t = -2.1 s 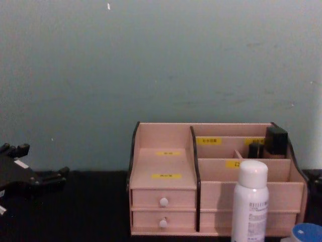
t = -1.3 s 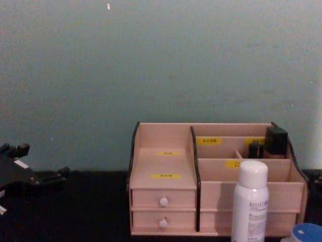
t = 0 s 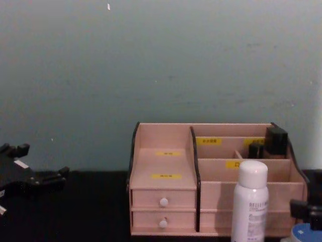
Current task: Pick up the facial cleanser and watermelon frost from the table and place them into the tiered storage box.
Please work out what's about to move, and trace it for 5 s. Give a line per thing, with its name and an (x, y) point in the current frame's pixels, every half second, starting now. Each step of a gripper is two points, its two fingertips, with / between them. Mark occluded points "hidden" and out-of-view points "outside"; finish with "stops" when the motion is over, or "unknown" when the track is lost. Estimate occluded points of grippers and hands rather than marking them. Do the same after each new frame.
white spray bottle: (251, 212) (251, 212) (251, 212) (251, 212) (251, 212) (251, 212) (250, 212) (249, 205) (246, 168) (240, 116) (234, 107)
right gripper: (311, 218)/(292, 208) (268, 225)/(290, 194) (253, 229)/(274, 199) (242, 224)/(264, 197) (241, 221)/(262, 195) (242, 219)/(261, 196) (243, 217)/(258, 198) (244, 208)/(257, 192) (242, 167)/(255, 155) (235, 112)/(249, 106) (229, 104)/(242, 99)

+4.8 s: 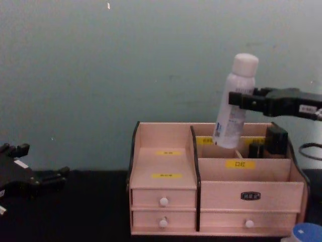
white spray bottle: (235, 101) (232, 115) (228, 129) (228, 134) (227, 138) (226, 140) stops
right gripper: (230, 98)/(243, 94) (226, 113)/(239, 107) (222, 127)/(234, 120) (221, 134)/(234, 126) (221, 135)/(237, 127) (223, 130)/(245, 119) (239, 122)/(264, 110) (293, 141)/(318, 130) outside (321, 241)/(308, 235) outside

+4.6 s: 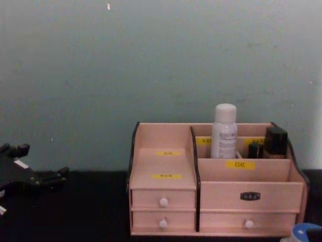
frosted jar with blue lid: (305, 241) (305, 241) (305, 241) (305, 241) (305, 241) (305, 241) (303, 241) (297, 232) (290, 222) (262, 198) (223, 171)
right gripper: (321, 241)/(308, 235) outside outside outside outside outside outside outside (287, 213)/(300, 195) (262, 191)/(275, 173) (222, 164)/(235, 148)

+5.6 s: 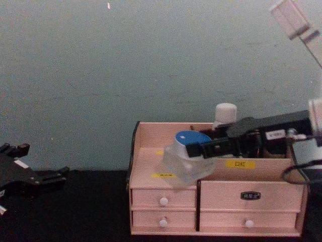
frosted jar with blue lid: (189, 159) (171, 154) (165, 150) (163, 150) (163, 153) stops
right gripper: (188, 150)/(200, 135) (167, 146)/(181, 132) (158, 142)/(173, 130) (156, 142)/(171, 131) (156, 145)/(171, 134) (156, 146)/(173, 134) (155, 147)/(176, 132) (169, 134)/(191, 120) (230, 129)/(252, 120) (292, 129)/(316, 126) outside

